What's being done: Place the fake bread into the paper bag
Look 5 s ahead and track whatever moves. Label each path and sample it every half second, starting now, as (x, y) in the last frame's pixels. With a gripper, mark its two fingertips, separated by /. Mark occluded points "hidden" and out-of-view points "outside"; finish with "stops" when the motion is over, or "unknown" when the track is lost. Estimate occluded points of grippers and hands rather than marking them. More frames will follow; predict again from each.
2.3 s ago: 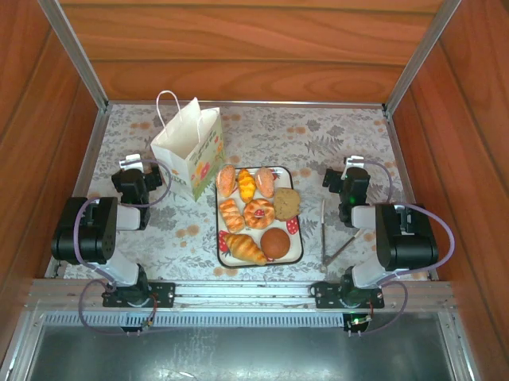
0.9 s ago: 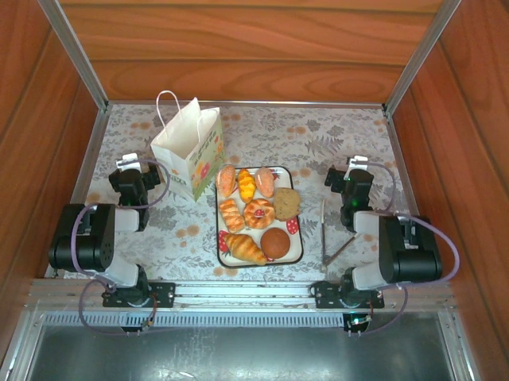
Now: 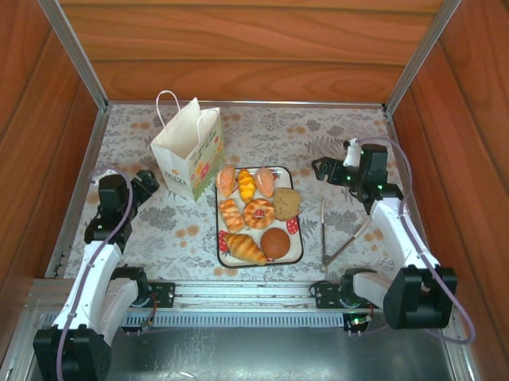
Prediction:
white paper bag: (189, 150) (189, 150) (189, 150) (189, 150) (189, 150) (189, 150) (189, 150) (189, 150) (189, 150) (187, 144) (179, 143)
strawberry-print tray: (259, 217) (259, 217) (259, 217) (259, 217) (259, 213) (267, 191) (276, 174) stops
sugared oval bread roll: (265, 182) (265, 182) (265, 182) (265, 182) (265, 178) (277, 159) (291, 147) stops
small yellow croissant: (247, 185) (247, 185) (247, 185) (247, 185) (247, 181) (259, 161) (274, 146) stops
orange-topped oval bread roll: (226, 180) (226, 180) (226, 180) (226, 180) (227, 176) (240, 156) (256, 138) stops
striped bread loaf: (231, 215) (231, 215) (231, 215) (231, 215) (231, 211) (241, 187) (254, 167) stops
ring-shaped bread: (258, 214) (258, 214) (258, 214) (258, 214) (258, 209) (268, 188) (279, 171) stops
brown bread slice: (286, 203) (286, 203) (286, 203) (286, 203) (286, 199) (295, 180) (306, 167) stops
large golden croissant: (245, 248) (245, 248) (245, 248) (245, 248) (244, 244) (251, 219) (259, 197) stops
round brown bun: (275, 243) (275, 243) (275, 243) (275, 243) (275, 239) (281, 216) (288, 198) stops
robot's left gripper: (133, 188)/(152, 172) (164, 207)/(181, 193) (152, 197)/(171, 182) (147, 198)/(167, 183) (140, 195)/(162, 180) (132, 191)/(156, 175) (119, 167)/(149, 155) (123, 132)/(157, 128) (150, 128)/(171, 125) (166, 127)/(166, 127) (158, 130)/(158, 130)
robot's right gripper: (313, 163)/(335, 168) (295, 169)/(305, 174) (285, 175)/(292, 178) (286, 176)/(290, 178) (288, 175)/(290, 176) (299, 156)/(300, 157) (315, 144)/(317, 145) (326, 138)/(336, 143) (328, 151)/(339, 160) (332, 193)/(353, 212) (330, 222)/(353, 241)

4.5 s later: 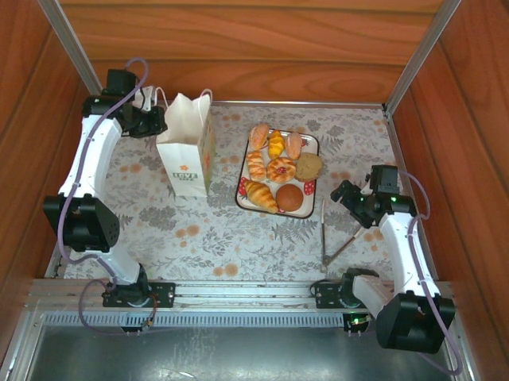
white paper bag: (187, 144) (179, 143) (174, 139) (174, 138) (174, 138) (178, 140) (185, 144) (194, 147) (203, 150) stops
white-tipped metal tongs: (336, 237) (336, 237) (336, 237) (335, 236) (336, 229) (341, 204) (345, 177) (337, 165) (323, 158) (314, 152) (307, 152)
robot's left gripper: (166, 127)/(166, 127) (158, 130)/(158, 130) (153, 129)/(153, 128) (153, 128)/(153, 128) (152, 128)/(153, 128) (155, 133)/(156, 133) (163, 136)/(163, 136) (178, 136)/(179, 136) (183, 139)/(184, 139) (177, 140)/(187, 135) (169, 139)/(187, 131)
robot's right gripper: (332, 194)/(353, 213) (329, 222)/(353, 241) (323, 234)/(346, 253) (318, 240)/(339, 254) (324, 239)/(338, 248) (330, 213)/(341, 219) (344, 179)/(355, 184) (332, 176)/(344, 177) (322, 169)/(333, 170) (312, 157)/(323, 159) (307, 158)/(319, 160)

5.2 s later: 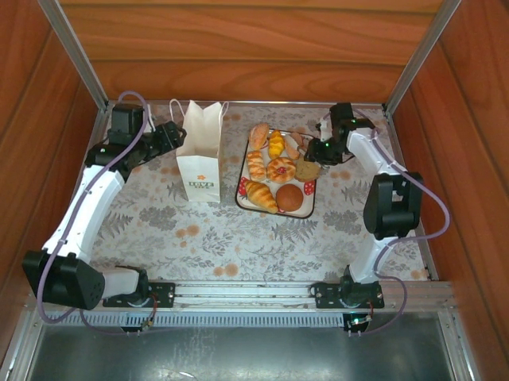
white-tipped metal tongs: (305, 152) (303, 151) (311, 144) (313, 134) (295, 107) (231, 117) (215, 128) (217, 137) (220, 144) (220, 142) (225, 133)
sugared oval bread roll: (293, 146) (293, 145) (297, 132) (296, 111) (270, 72) (198, 87) (187, 103) (195, 122) (200, 131) hidden hidden
robot's left gripper: (167, 140)/(186, 132) (159, 141)/(179, 133) (161, 142)/(179, 134) (174, 142)/(185, 137) (179, 139)/(184, 136) stops
robot's right gripper: (305, 159)/(317, 161) (303, 160)/(313, 162) (309, 153)/(318, 155) (312, 146)/(320, 147) (296, 123)/(305, 122) (240, 133)/(247, 130) (221, 141)/(229, 138) (222, 153)/(231, 150) (225, 159)/(238, 155) (224, 158)/(238, 154) (228, 150)/(242, 145)

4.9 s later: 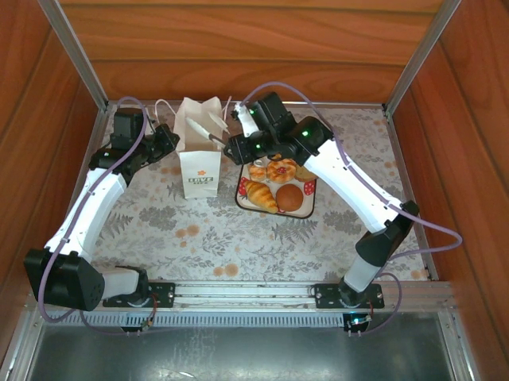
white-tipped metal tongs: (220, 137) (243, 115) (287, 114) (301, 146) (297, 151) (292, 149) (289, 148) (290, 145) (292, 142) (293, 139) (293, 136)
small yellow croissant: (276, 144) (276, 144) (276, 144) (276, 144) (276, 144) (276, 144) (276, 144) (277, 140) (277, 134) (276, 126) (273, 118)
robot's left gripper: (178, 137)/(179, 137) (178, 137)/(178, 137) (177, 137)/(178, 136) (170, 143)/(180, 137) (154, 149)/(172, 137) (148, 152)/(167, 140) (148, 152)/(167, 141) (147, 153)/(166, 142) (147, 153)/(166, 142) (157, 152)/(174, 140) (165, 142)/(178, 132)
robot's right gripper: (226, 152)/(240, 147) (245, 132)/(259, 127) (287, 130)/(301, 128) (299, 157)/(312, 159) (296, 162)/(309, 164) (291, 157)/(303, 159) (287, 157)/(300, 158) (285, 161)/(297, 161) (289, 156)/(298, 156) (296, 147)/(306, 147) (301, 145)/(310, 145)

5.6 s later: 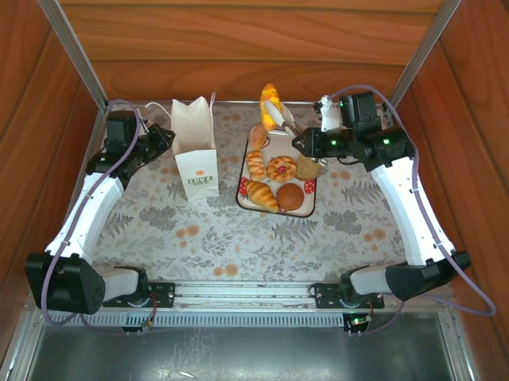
white-tipped metal tongs: (293, 133) (265, 117) (226, 118) (224, 129) (223, 138) (225, 140) (224, 138) (224, 134) (242, 127) (273, 125) (293, 130)
small yellow croissant: (270, 107) (234, 90) (191, 94) (194, 111) (198, 124) (202, 130) (191, 153) stops
robot's left gripper: (171, 135)/(174, 133) (172, 134)/(172, 134) (172, 135)/(173, 134) (172, 135)/(173, 135) (172, 135)/(173, 135) (172, 136)/(173, 135) (172, 136)/(173, 135) (172, 136)/(173, 135) (173, 136)/(173, 135) (170, 138)/(176, 134) (153, 136)/(166, 127)
robot's right gripper: (293, 144)/(302, 144) (268, 132)/(276, 130) (232, 132)/(240, 129) (225, 144)/(234, 141) (227, 149)/(236, 146) (232, 153)/(243, 149) (230, 150)/(243, 145) (230, 147)/(243, 142) (239, 134)/(252, 128) (272, 133)/(283, 132) (293, 142)/(304, 145)

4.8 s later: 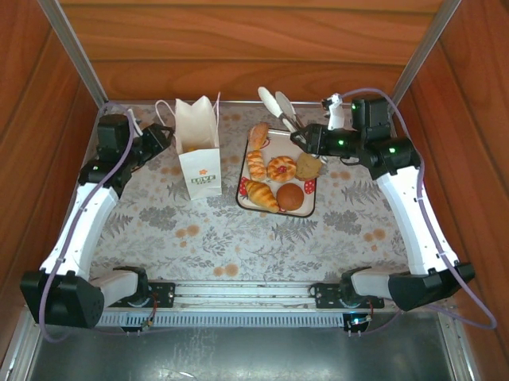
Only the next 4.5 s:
white-tipped metal tongs: (291, 124) (289, 137) (278, 142) (277, 140) (277, 138) (282, 135) (288, 133) (281, 126) (274, 120) (257, 113)
orange-topped oval bread roll: (258, 136) (258, 136) (258, 136) (258, 135) (259, 133) (265, 125) (272, 116) (260, 104) (248, 92) (223, 82)
robot's left gripper: (162, 137)/(172, 129) (139, 142)/(159, 132) (133, 150)/(156, 141) (134, 151)/(157, 141) (135, 151)/(158, 142) (138, 150)/(159, 140) (155, 143)/(172, 132) (168, 137)/(180, 128) (173, 134)/(177, 130) (174, 134)/(174, 133)
robot's right gripper: (292, 137)/(303, 139) (287, 148)/(298, 152) (276, 150)/(287, 155) (271, 148)/(281, 154) (269, 148)/(278, 153) (271, 149)/(278, 153) (283, 139)/(290, 142) (297, 138)/(304, 140) (295, 137)/(302, 138) (264, 132)/(270, 130)

